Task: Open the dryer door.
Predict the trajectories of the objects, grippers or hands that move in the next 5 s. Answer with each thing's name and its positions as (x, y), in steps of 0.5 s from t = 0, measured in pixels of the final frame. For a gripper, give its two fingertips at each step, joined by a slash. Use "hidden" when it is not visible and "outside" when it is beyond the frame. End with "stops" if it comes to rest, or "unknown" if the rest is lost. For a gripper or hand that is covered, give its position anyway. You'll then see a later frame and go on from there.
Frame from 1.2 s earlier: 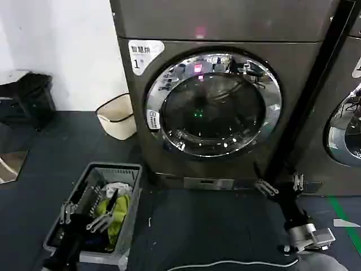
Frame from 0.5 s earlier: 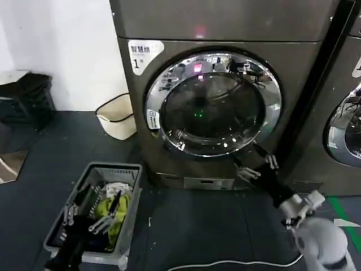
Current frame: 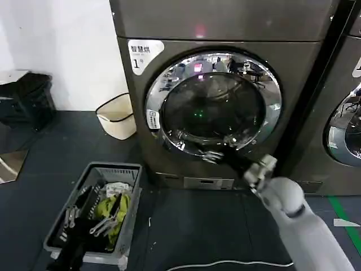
round chrome-rimmed dryer door: (213, 104) (213, 104) (213, 104) (213, 105) (213, 106) (213, 109) (213, 119) (221, 134) (231, 145) (259, 158) (300, 174)
left gripper: (91, 187)/(121, 193) (92, 188)/(121, 194) (92, 188)/(121, 194) (93, 188)/(121, 195) (93, 188)/(121, 194) (91, 180)/(116, 187) (91, 166)/(111, 174) (109, 161)/(125, 169) (160, 159)/(173, 174) (209, 166)/(221, 186) (251, 178)/(263, 202)
right gripper: (194, 143)/(215, 132) (168, 139)/(186, 126) (155, 135)/(171, 123) (150, 135)/(164, 121) (147, 136)/(162, 120) (145, 146)/(161, 126) (154, 173)/(166, 147) (179, 209)/(185, 177) (229, 213)/(238, 185) outside outside

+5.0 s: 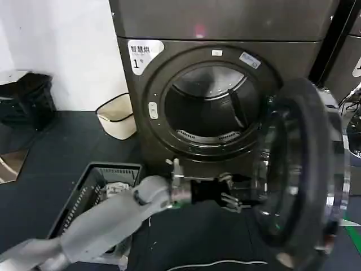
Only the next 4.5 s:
round chrome-rimmed dryer door: (300, 174) (321, 167) (338, 160) (341, 158) (343, 156) stops
left gripper: (251, 178)/(263, 202) (293, 176)/(309, 202) (313, 163)/(331, 188) (278, 150)/(295, 171) (243, 138)/(259, 155) (175, 159)/(185, 180) (113, 180)/(117, 205) (85, 188)/(85, 212) (76, 191)/(74, 216) (69, 193)/(66, 220)

